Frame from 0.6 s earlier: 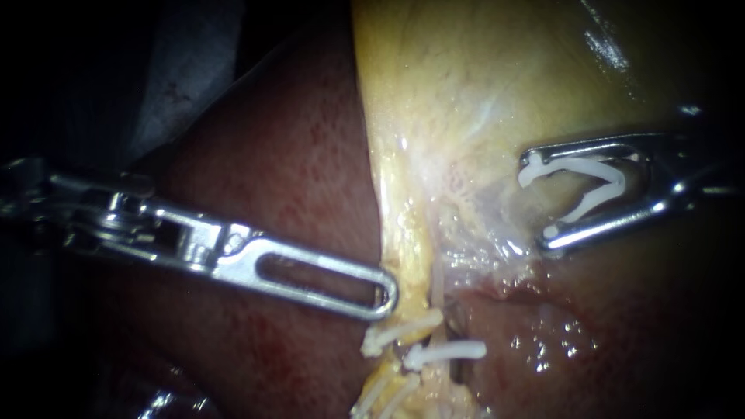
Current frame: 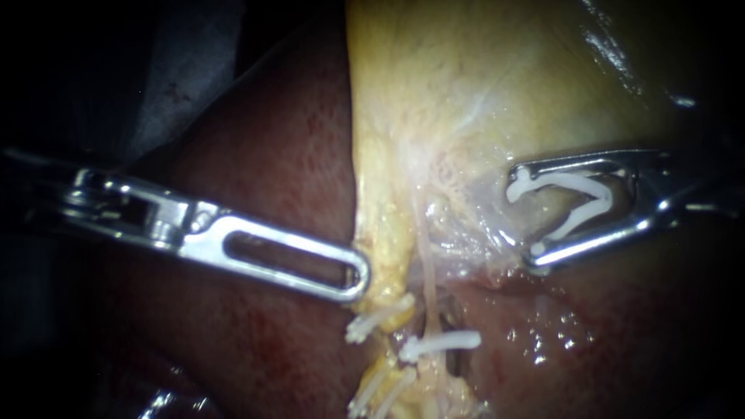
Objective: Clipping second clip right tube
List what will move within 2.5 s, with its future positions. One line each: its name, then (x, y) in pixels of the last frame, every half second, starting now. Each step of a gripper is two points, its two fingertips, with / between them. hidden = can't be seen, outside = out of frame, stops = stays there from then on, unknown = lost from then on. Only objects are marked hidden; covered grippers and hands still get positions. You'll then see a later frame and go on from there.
white surgical clip: (561, 207) (518, 259) (489, 300) (464, 312) (436, 312) (432, 309)
left gripper: (369, 277)/(364, 277) (339, 247)/(333, 249) (327, 237)/(320, 240) (329, 248)/(322, 249) stops
right gripper: (511, 173)/(530, 263) (471, 223)/(481, 310) (446, 267)/(452, 350) (428, 279)/(427, 358) (398, 277)/(397, 354) (387, 299)/(387, 328)

